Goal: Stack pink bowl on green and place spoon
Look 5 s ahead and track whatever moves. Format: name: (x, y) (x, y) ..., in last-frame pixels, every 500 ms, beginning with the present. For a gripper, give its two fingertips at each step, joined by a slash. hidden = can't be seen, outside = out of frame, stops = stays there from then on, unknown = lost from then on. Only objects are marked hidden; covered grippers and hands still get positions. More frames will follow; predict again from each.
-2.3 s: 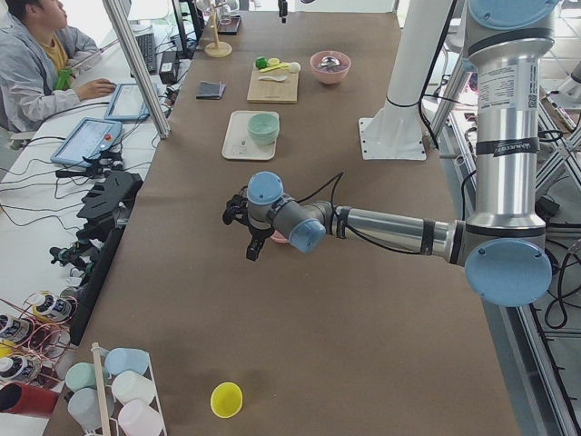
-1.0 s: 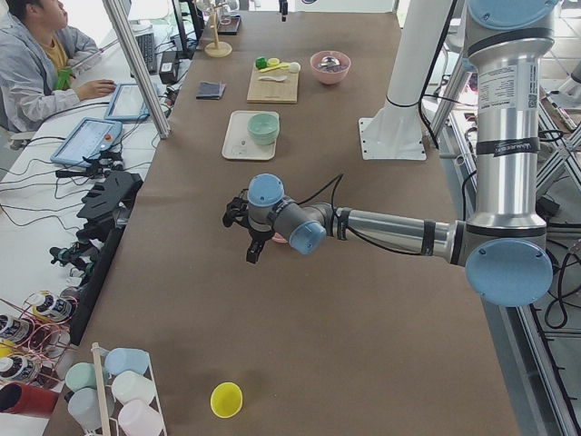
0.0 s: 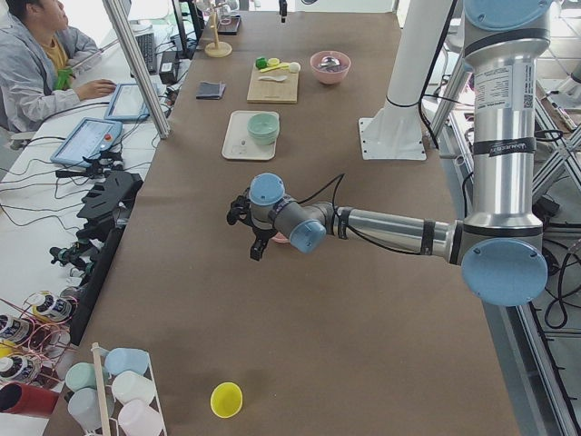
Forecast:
small pink bowl: (284, 232) (284, 232) (284, 232) (282, 226) (263, 172) (257, 138) (257, 115) (260, 118) (262, 123) stops
left gripper: (252, 258)/(258, 261) (259, 252)/(264, 254) (266, 247)/(270, 248) (270, 236)/(275, 236) (259, 186)/(262, 183) (257, 153)/(259, 149) (260, 128)/(261, 124) (262, 130)/(262, 126) (263, 133)/(263, 129) stops
right gripper: (283, 23)/(283, 21) (283, 23)/(283, 22) (283, 24)/(283, 22) (282, 26)/(282, 24) (281, 35)/(281, 32) (281, 49)/(281, 46) (281, 65)/(281, 62) (277, 70)/(277, 67) (274, 73)/(274, 70) (272, 75)/(272, 72) (269, 76)/(269, 73)

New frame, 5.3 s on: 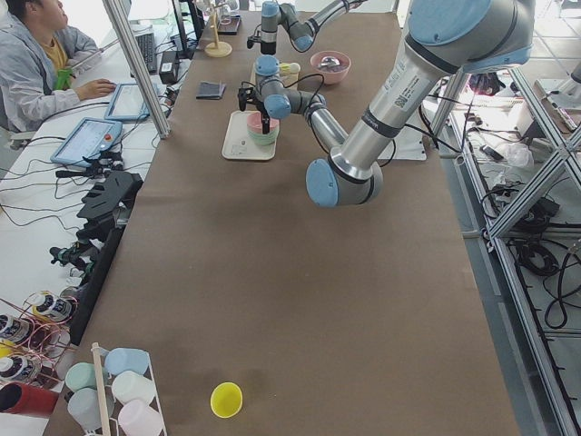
left gripper: (265, 134)/(266, 130) (265, 134)/(267, 131) (267, 141)/(269, 138) (269, 149)/(270, 146) (270, 158)/(272, 155) (264, 197)/(267, 196) (256, 237)/(261, 238) (252, 266)/(259, 268) (255, 273)/(261, 274) stops
right gripper: (268, 77)/(268, 74) (267, 77)/(267, 75) (262, 86)/(263, 84) (256, 96)/(258, 94) (251, 106)/(253, 104) (257, 70)/(258, 68) (263, 32)/(264, 30) (269, 7)/(269, 5) (273, 7)/(273, 5) stops

